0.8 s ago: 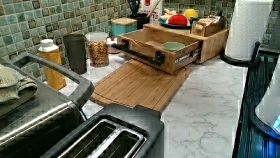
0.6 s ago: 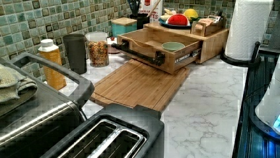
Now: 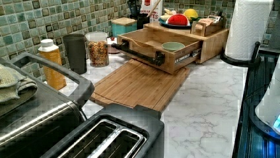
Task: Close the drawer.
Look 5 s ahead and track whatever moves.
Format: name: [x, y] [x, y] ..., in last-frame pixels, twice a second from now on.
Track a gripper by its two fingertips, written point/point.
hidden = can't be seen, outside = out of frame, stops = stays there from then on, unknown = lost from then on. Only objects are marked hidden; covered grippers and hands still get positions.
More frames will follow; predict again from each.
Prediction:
wooden drawer with black handle: [160, 48] [160, 48] [160, 48] [160, 48] [160, 48] [160, 48] [161, 48] [163, 47] [171, 45] [180, 41] [184, 40]
black robot gripper: [133, 17]/[135, 17] [131, 31]/[133, 32] [124, 39]/[126, 40] [116, 47]/[119, 48] [117, 55]/[120, 56] [123, 59]/[126, 60] [130, 59]/[132, 60] [136, 58]/[139, 59] [146, 54]/[148, 55] [158, 48]/[160, 49] [162, 46]/[164, 47]

